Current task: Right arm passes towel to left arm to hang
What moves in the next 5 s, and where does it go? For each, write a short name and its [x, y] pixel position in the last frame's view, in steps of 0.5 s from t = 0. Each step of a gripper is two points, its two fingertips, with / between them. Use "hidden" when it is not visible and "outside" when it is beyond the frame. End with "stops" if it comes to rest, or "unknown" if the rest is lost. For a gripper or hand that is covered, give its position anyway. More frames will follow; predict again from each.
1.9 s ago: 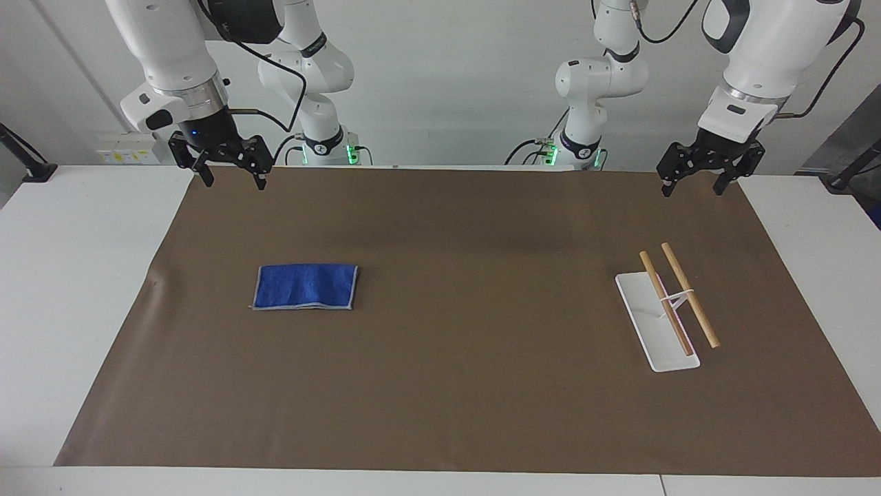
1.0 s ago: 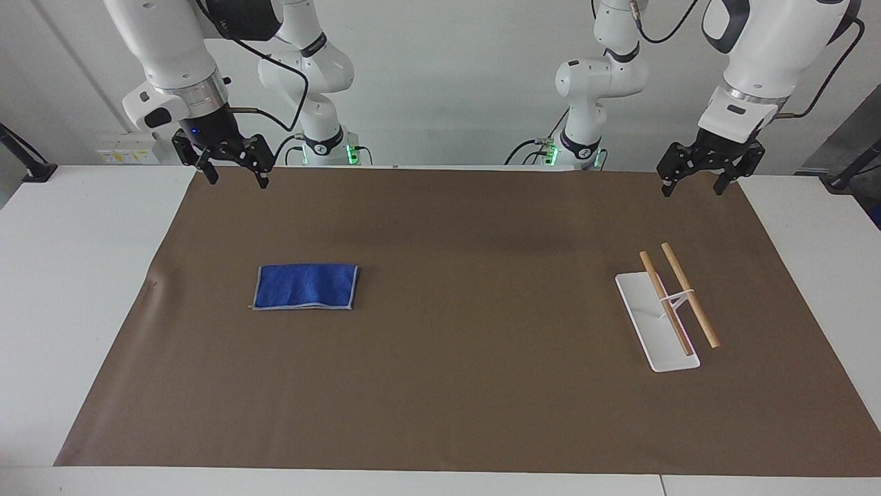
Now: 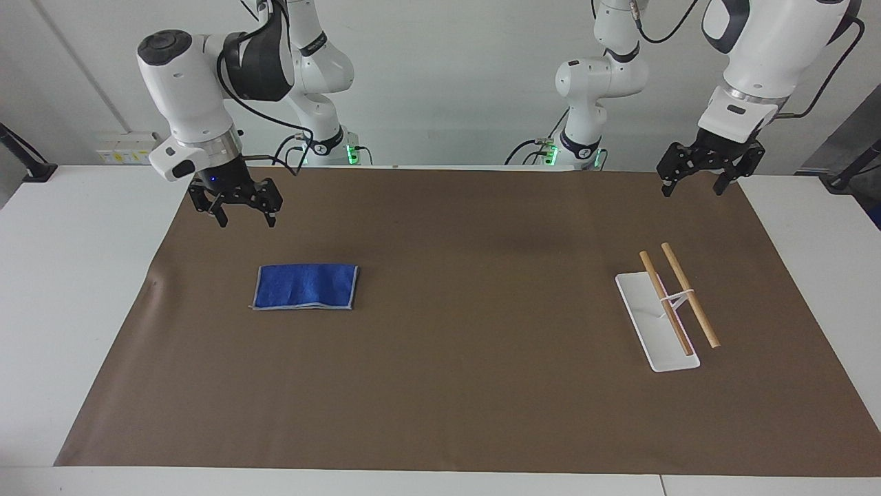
blue towel: [306, 287] [306, 287] [306, 287] [306, 287] [306, 288] [312, 291] [345, 281] [396, 269] [445, 259] [469, 254] [486, 252]
robot's left gripper: [669, 193]/[717, 191] [669, 193]/[717, 191] [669, 193]/[717, 191] [669, 193]/[717, 191] [669, 193]/[717, 191] [669, 193]/[717, 191] [669, 193]/[717, 191] [658, 202]/[691, 196] [602, 217]/[613, 207] [552, 228]/[546, 214] [533, 255]/[525, 238]
robot's right gripper: [234, 244]/[277, 244] [256, 286]/[294, 284] [271, 287]/[307, 284] [275, 287]/[309, 285] [285, 290]/[299, 289] [290, 286]/[292, 286] [334, 272]/[336, 272] [378, 264]/[378, 265] [441, 255]/[441, 255] [466, 254]/[466, 255] [474, 252]/[474, 253]

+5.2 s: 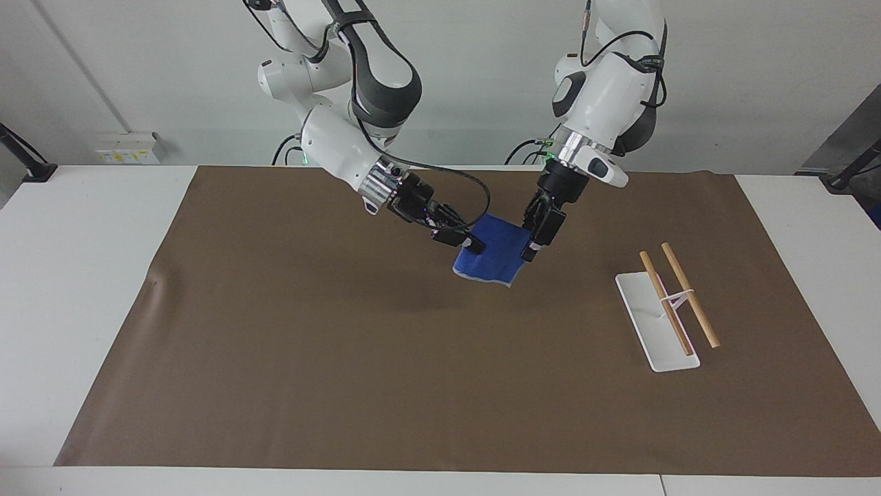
blue towel: [493, 251] [507, 256] [526, 269] [608, 293] [664, 305] [700, 307] [706, 307] [690, 306] [681, 307] [676, 308] [673, 310]
robot's left gripper: [527, 259]/[521, 242] [522, 257]/[521, 256] [543, 266]/[543, 266] [613, 292]/[613, 292] [686, 305]/[685, 305] [727, 304]/[727, 304] [736, 301]/[736, 301] [715, 297]/[715, 297] [713, 300]/[712, 289] [720, 298]/[725, 282] [711, 280]/[735, 265]
robot's right gripper: [481, 249]/[481, 250] [484, 248]/[484, 249] [468, 254]/[471, 261] [388, 289]/[417, 289] [312, 274]/[354, 276] [278, 226]/[322, 231] [239, 192]/[285, 198] [175, 168]/[224, 173] [177, 168]/[224, 174] [185, 167]/[232, 174] [189, 168]/[235, 174]

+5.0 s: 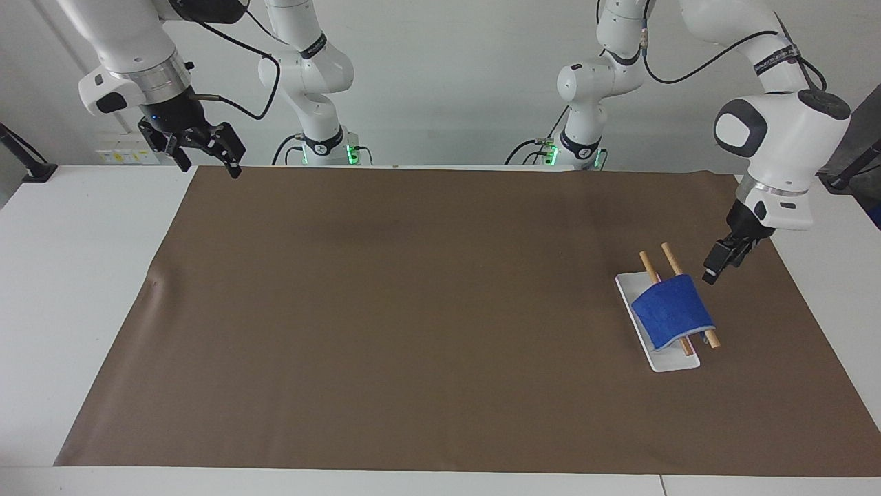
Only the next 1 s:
robot's left gripper: [711, 281]/[735, 265] [698, 265]/[732, 255] [693, 212]/[734, 206]

